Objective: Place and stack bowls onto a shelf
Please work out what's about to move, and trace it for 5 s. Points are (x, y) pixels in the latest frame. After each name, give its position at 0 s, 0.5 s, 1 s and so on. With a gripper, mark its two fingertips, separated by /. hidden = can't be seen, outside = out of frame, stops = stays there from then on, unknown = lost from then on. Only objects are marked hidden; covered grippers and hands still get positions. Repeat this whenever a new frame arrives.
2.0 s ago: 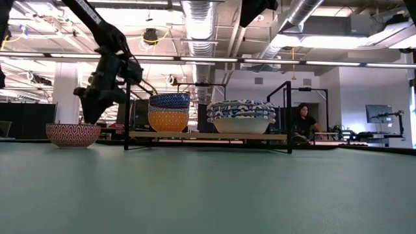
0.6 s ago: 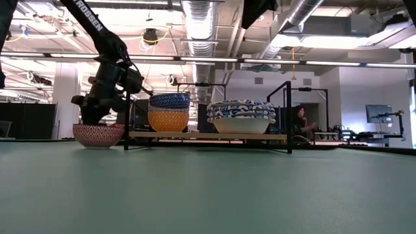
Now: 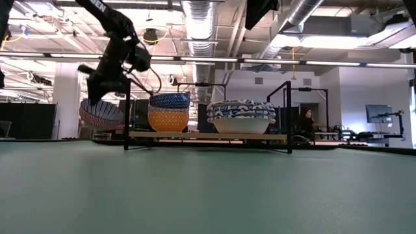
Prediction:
red patterned bowl: (101, 114) (138, 70) (169, 74) (172, 88) (169, 98) stops
robot's left gripper: (91, 105)/(91, 106) (125, 65)/(126, 65) (165, 68)/(165, 68) (159, 88)/(160, 88) (156, 89)/(161, 88) (174, 76)/(178, 74) (188, 88)/(191, 86) (187, 81)/(191, 79) (181, 94)/(185, 93) (185, 87)/(189, 85) (181, 91)/(184, 88)
robot's right gripper: (248, 30)/(249, 31) (250, 30)/(251, 31) (252, 28)/(253, 29) (256, 18)/(258, 19) (256, 13)/(258, 15) (256, 14)/(257, 16) stops

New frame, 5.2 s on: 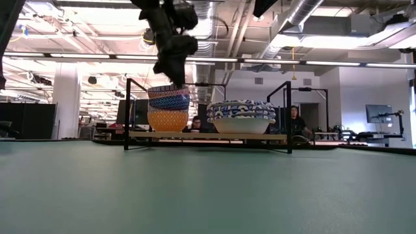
robot's left gripper: (180, 88)/(182, 86) (187, 51)/(189, 48) (187, 28)/(187, 27) outside outside outside outside outside (116, 16)/(116, 16) (105, 37)/(105, 37) (106, 49)/(106, 49)
robot's right gripper: (256, 17)/(257, 18) (238, 10)/(240, 12) (207, 15)/(208, 18) outside outside outside outside outside outside outside (342, 25)/(342, 25)

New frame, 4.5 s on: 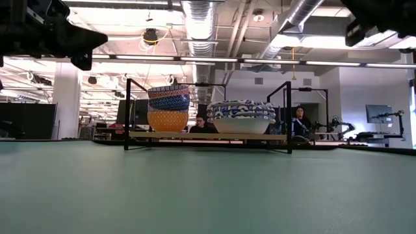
robot's left gripper: (105, 37)/(105, 37) (106, 49)/(106, 49) (106, 47)/(106, 47) (103, 45)/(103, 45) (103, 60)/(103, 60) stops
robot's right gripper: outside (342, 25)/(342, 25) (349, 35)/(349, 36) (355, 39)/(354, 39) stops

